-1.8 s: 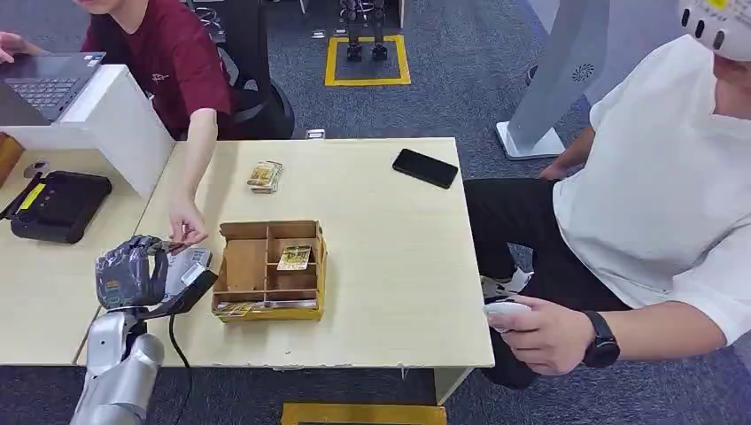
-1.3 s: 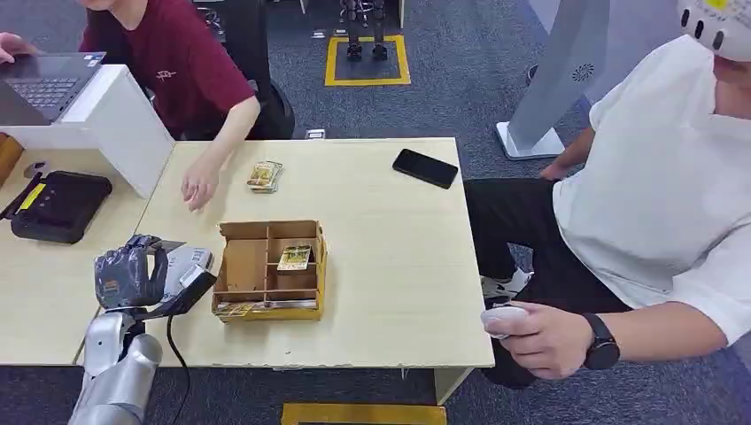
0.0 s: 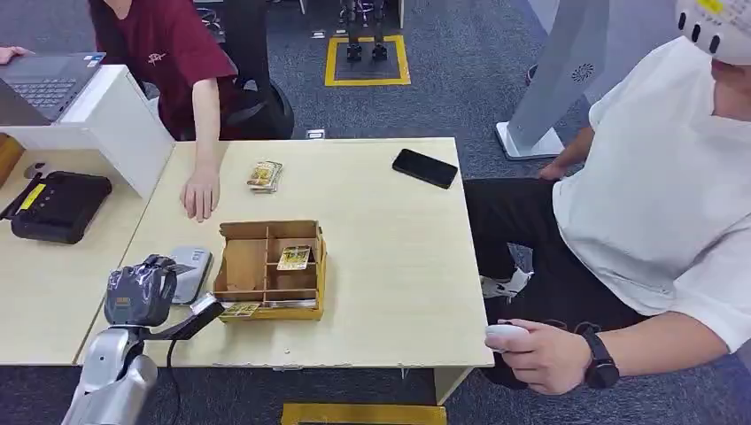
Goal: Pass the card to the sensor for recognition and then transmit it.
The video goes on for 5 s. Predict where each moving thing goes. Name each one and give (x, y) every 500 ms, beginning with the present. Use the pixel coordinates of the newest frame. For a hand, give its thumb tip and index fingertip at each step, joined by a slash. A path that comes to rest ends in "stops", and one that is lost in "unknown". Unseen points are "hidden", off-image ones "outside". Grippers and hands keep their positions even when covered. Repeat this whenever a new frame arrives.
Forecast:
yellow printed card: (176, 269) (178, 273) (180, 275) (180, 274) (181, 274) (183, 276) (165, 246) (138, 206) (137, 185) (165, 177) (231, 163)
white VR controller: (512, 342) (509, 342) (507, 342) (505, 342) (508, 333) (513, 320) (507, 302) (492, 286) (496, 281) (545, 273) (674, 241)
left robot hand: (173, 271)/(170, 262) (174, 275)/(173, 266) (176, 278)/(175, 269) (179, 278)/(178, 270) (182, 279)/(182, 270) (185, 279)/(185, 270) (164, 249)/(159, 239) (135, 210)/(125, 201) (134, 197)/(112, 180) (159, 209)/(115, 165) (193, 223)/(139, 171)
right-side hand of person in red: (183, 203)/(191, 217) (183, 203)/(191, 217) (183, 203)/(191, 217) (184, 203)/(192, 217) (185, 203)/(193, 217) (185, 203)/(193, 217) (185, 204)/(193, 216) (168, 195)/(176, 207) (140, 176)/(146, 193) (179, 173)/(180, 182) (237, 157)/(249, 160)
right-side hand of person in white: (507, 322)/(486, 342) (504, 323)/(483, 342) (501, 322)/(480, 342) (499, 320)/(478, 341) (501, 312)/(481, 333) (505, 298)/(486, 320) (498, 278)/(483, 304) (486, 264)/(465, 289) (491, 258)/(465, 283) (541, 251)/(510, 276) (687, 225)/(631, 233)

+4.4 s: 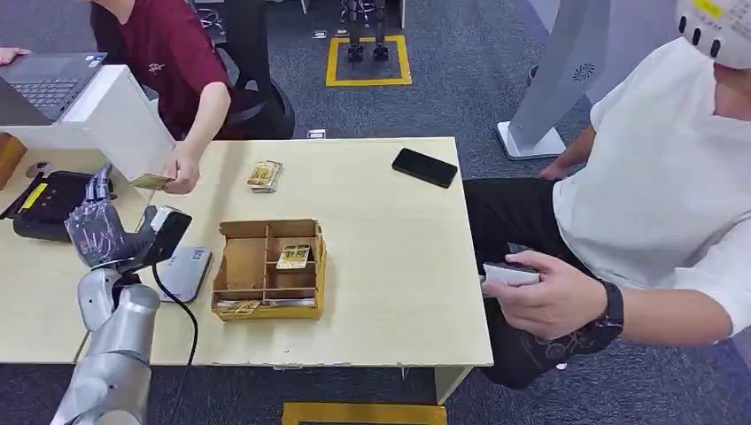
yellow printed card: (150, 181) (224, 162) (260, 169) (261, 178) stops
white VR controller: (515, 281) (664, 243) (712, 233) (702, 235) (656, 246) (621, 260) (603, 271) (598, 277) (599, 280) stops
left robot hand: (151, 209)/(110, 166) (191, 210)/(134, 162) (200, 276)/(160, 207) (214, 340)/(185, 266) (237, 340)/(216, 277) (252, 334)/(237, 278) (254, 333)/(244, 278) (251, 329)/(244, 280) (248, 322)/(242, 285) (244, 316)/(239, 290) (242, 312)/(239, 297)
left-side hand of person in red: (11, 60)/(0, 61) (7, 60)/(0, 60) (4, 59)/(0, 58) (5, 60)/(0, 58) (19, 55)/(18, 64) (27, 54)/(31, 66) (23, 49)/(26, 60) (22, 45)/(23, 59) (24, 47)/(27, 61) stops
right-side hand of person in red: (165, 177)/(164, 188) (232, 155)/(243, 158) (254, 166)/(273, 167) (252, 175)/(273, 178) (244, 178)/(273, 179) (243, 177)/(271, 181) stops
right-side hand of person in white: (507, 257)/(482, 286) (677, 227)/(621, 236) (727, 221)/(674, 221) (725, 227)/(665, 222) (670, 238)/(622, 236) (631, 251)/(592, 253) (615, 259)/(577, 266) (611, 264)/(574, 273) (612, 269)/(576, 278) (613, 274)/(578, 283) (615, 275)/(579, 284)

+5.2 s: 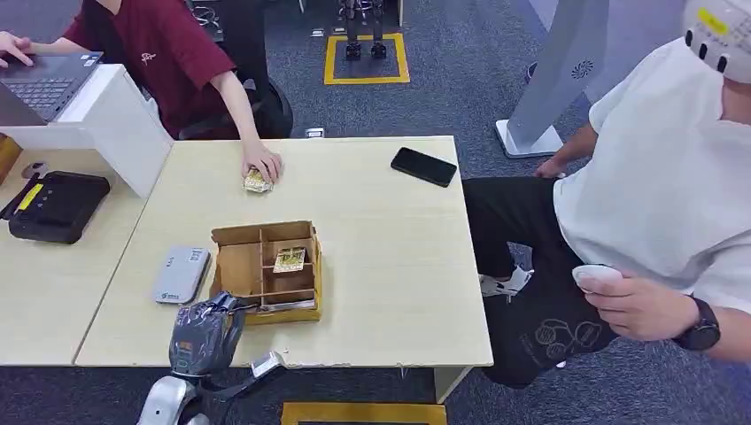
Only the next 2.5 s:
yellow printed card: (239, 308) (209, 260) (174, 193) (150, 117) (170, 133) (185, 143)
white VR controller: (602, 283) (599, 245) (577, 213) (502, 226) (504, 240) (520, 278)
left robot hand: (242, 311)/(239, 301) (207, 261)/(205, 250) (166, 190)/(165, 179) (141, 114)/(138, 101) (164, 132)/(155, 115) (171, 144)/(153, 103)
right-side hand of person in red: (244, 176)/(268, 182) (243, 177)/(267, 181) (238, 170)/(262, 176) (212, 137)/(230, 153) (176, 132)/(172, 142) (194, 148)/(188, 155)
right-side hand of person in white: (616, 275)/(580, 283) (615, 234)/(577, 244) (595, 200)/(557, 212) (516, 212)/(479, 228) (518, 223)/(482, 243) (524, 252)/(502, 284)

